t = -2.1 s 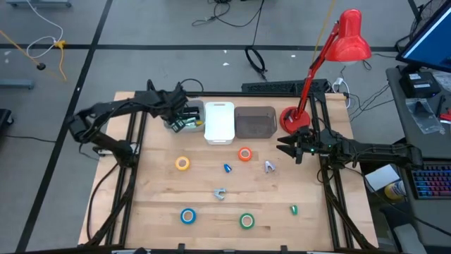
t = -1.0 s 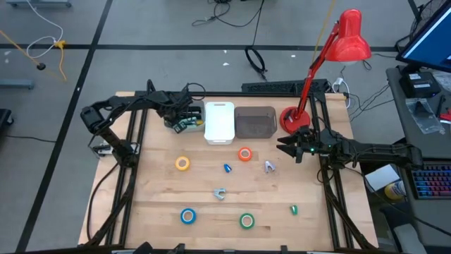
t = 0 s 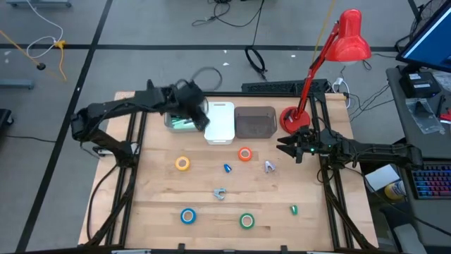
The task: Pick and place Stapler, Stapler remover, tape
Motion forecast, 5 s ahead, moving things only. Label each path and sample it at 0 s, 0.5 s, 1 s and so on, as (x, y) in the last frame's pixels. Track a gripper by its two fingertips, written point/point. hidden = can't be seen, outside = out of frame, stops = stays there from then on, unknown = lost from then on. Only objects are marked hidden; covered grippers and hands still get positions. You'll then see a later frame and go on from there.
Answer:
robot's left gripper: (201, 113)/(206, 118) (229, 146)/(230, 155) (235, 161)/(234, 170) (231, 162)/(228, 170) (231, 163)/(227, 170) (230, 165)/(226, 172) (229, 166)/(225, 172) (228, 167)/(227, 170) (238, 163)/(237, 166) (217, 129)/(217, 133) (194, 103)/(195, 107)

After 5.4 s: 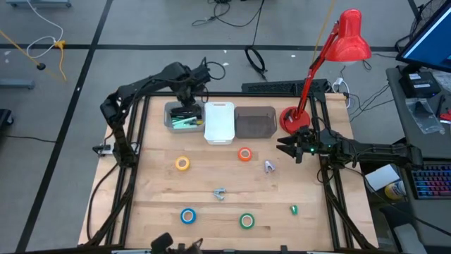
robot's left gripper: (184, 102)/(186, 105) (179, 115)/(180, 118) (181, 115)/(182, 118) (181, 115)/(182, 118) (180, 108)/(182, 113) (186, 111)/(190, 116) (196, 123)/(199, 128) (198, 133)/(200, 139) (188, 145)/(188, 151) (181, 151)/(180, 157) (181, 151)/(180, 157)
robot's right gripper: (276, 146)/(277, 141) (276, 146)/(277, 141) (276, 146)/(277, 141) (276, 146)/(277, 141) (276, 146)/(277, 141) (276, 146)/(277, 140) (276, 146)/(277, 140) (284, 157)/(279, 151) (284, 160)/(280, 155) (282, 192)/(282, 189) (303, 217)/(305, 217)

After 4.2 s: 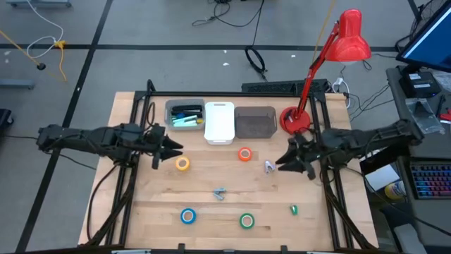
small green stapler: (294, 210) (294, 210) (294, 210) (294, 210) (294, 210) (294, 210) (294, 210) (294, 210) (294, 210) hidden (268, 181)
robot's right gripper: (279, 169)/(276, 164) (292, 208)/(294, 207) (301, 216)/(303, 216) (302, 218)/(304, 218) (299, 221)/(303, 221) (294, 214)/(302, 214) (290, 209)/(298, 209) (288, 213)/(297, 213) (292, 210)/(299, 210) (293, 209)/(296, 209) (276, 193)/(278, 193)

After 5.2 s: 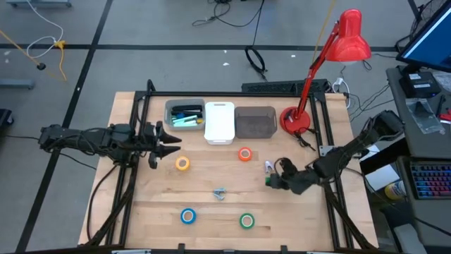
small green stapler: (268, 181) (261, 170) (254, 159) (247, 147) stops
robot's left gripper: (182, 141)/(181, 148) (194, 141)/(194, 148) (217, 145)/(217, 152) (240, 145)/(240, 151) (244, 143)/(244, 150) (244, 138)/(245, 147) (245, 138)/(246, 147) (247, 139)/(247, 147) (255, 145)/(255, 153) (252, 142)/(251, 150) (251, 143)/(251, 150)
robot's right gripper: (266, 185)/(268, 185) (248, 156)/(249, 155) (245, 148)/(246, 146) stops

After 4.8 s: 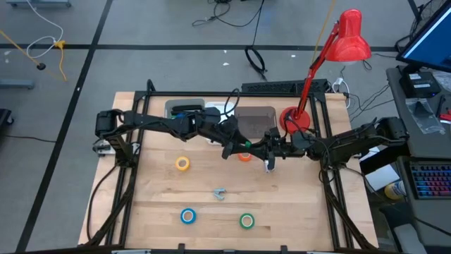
small green stapler: (248, 145) hidden hidden hidden hidden (188, 119) (187, 120) (187, 122) (187, 122) hidden hidden
robot's left gripper: (251, 144)/(251, 151) (252, 141)/(251, 149) (252, 143)/(251, 147) (250, 144)/(250, 146) (231, 127)/(231, 129) (198, 109)/(199, 112) (196, 118)/(198, 120) (198, 121)/(199, 124) (198, 121)/(200, 124) (195, 118)/(199, 126) (191, 112)/(197, 119)
robot's right gripper: (245, 149)/(245, 147) (245, 149)/(245, 147) (245, 149)/(245, 147) (245, 151)/(245, 148) (248, 164)/(248, 160) stops

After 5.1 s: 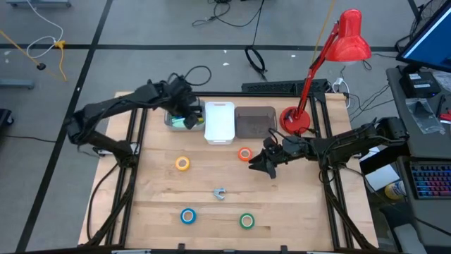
lavender staple remover: hidden hidden (269, 167) (269, 167) (269, 167) (269, 167) (269, 166) (269, 166) (266, 161) (253, 147) (243, 135)
robot's left gripper: (191, 113)/(196, 120) (196, 122)/(199, 131) (194, 136)/(197, 144) (193, 139)/(195, 146) (193, 139)/(195, 146) (193, 138)/(195, 146) (193, 138)/(195, 145) (193, 138)/(195, 146) (193, 138)/(195, 145) (202, 135)/(203, 141) (218, 138)/(217, 144)
robot's right gripper: (248, 167)/(248, 163) (255, 173)/(256, 167) (273, 167)/(277, 162) (276, 164)/(280, 160) (273, 166)/(278, 163) (271, 167)/(275, 164) (271, 167)/(274, 165) (272, 166)/(273, 165) (269, 164)/(269, 164) (252, 153)/(252, 153) (248, 133)/(248, 133)

